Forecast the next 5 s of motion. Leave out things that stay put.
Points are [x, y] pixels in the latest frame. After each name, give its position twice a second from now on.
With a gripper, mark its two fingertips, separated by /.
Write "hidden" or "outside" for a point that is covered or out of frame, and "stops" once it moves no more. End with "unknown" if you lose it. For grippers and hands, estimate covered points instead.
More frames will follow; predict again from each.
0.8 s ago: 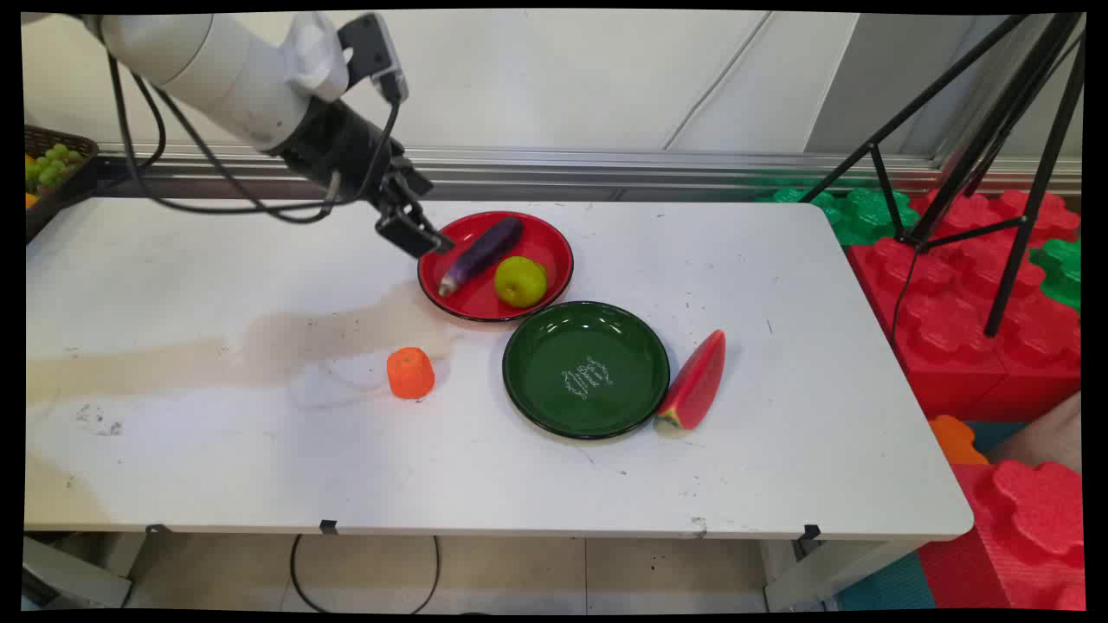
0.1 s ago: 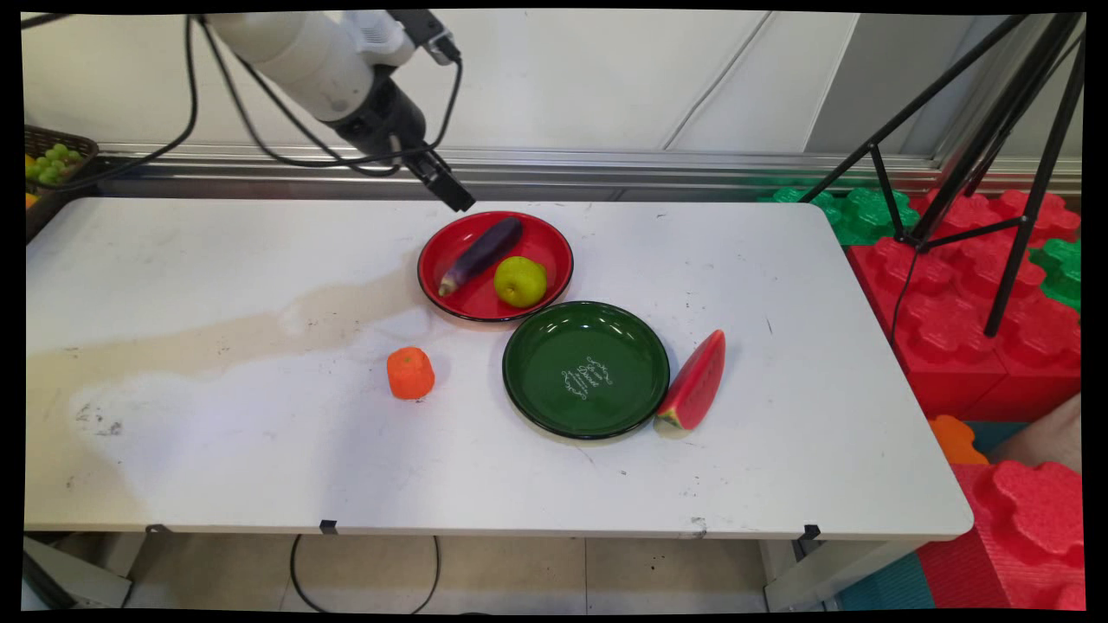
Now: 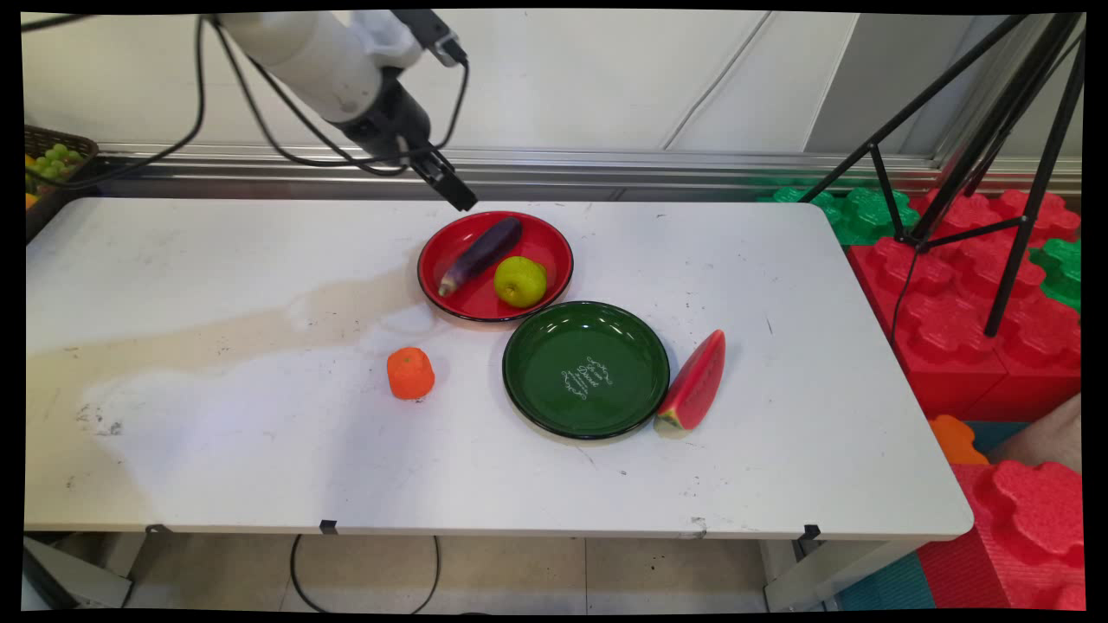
purple eggplant: [481, 253] [481, 253] [481, 253] [481, 253] [481, 253] [479, 246] [477, 205] [449, 188] [389, 197] [333, 209] [312, 252]
black robot gripper: [464, 211]/[474, 202] [479, 222]/[487, 212] [491, 235]/[496, 222] [496, 245]/[498, 230] [497, 251]/[495, 234] [497, 243]/[493, 231] [496, 205]/[491, 193] [467, 191]/[462, 178] [406, 202]/[403, 188] [348, 215]/[347, 200] [330, 257]/[328, 242]

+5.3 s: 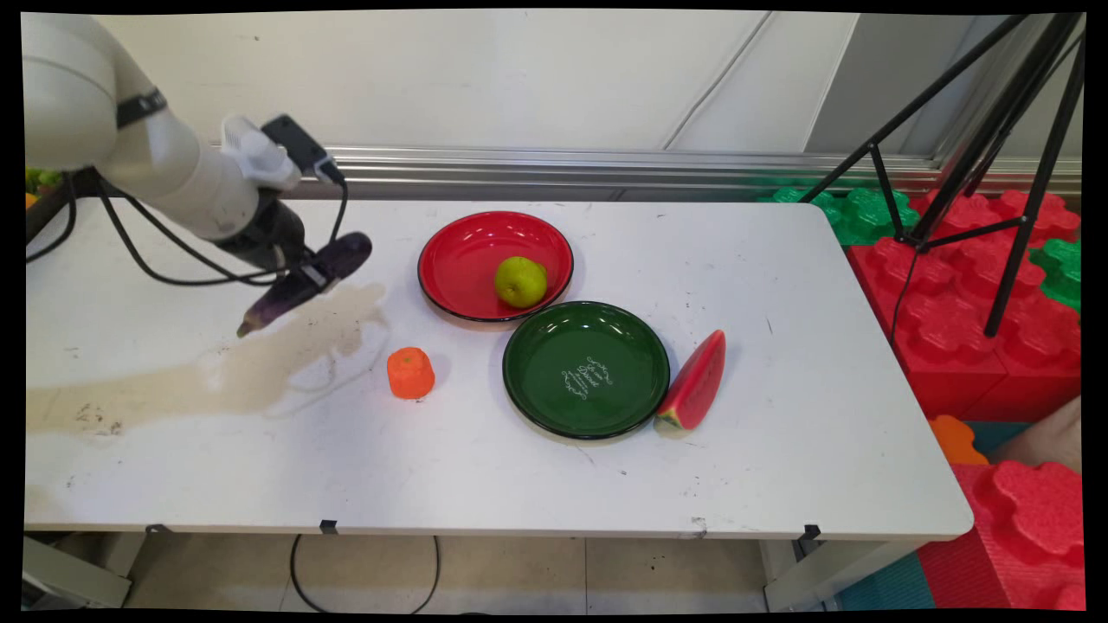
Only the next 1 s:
purple eggplant: [306, 282] [331, 306] [355, 315]
black robot gripper: [324, 287]/[322, 272] [346, 311]/[344, 296] [370, 321]/[368, 305]

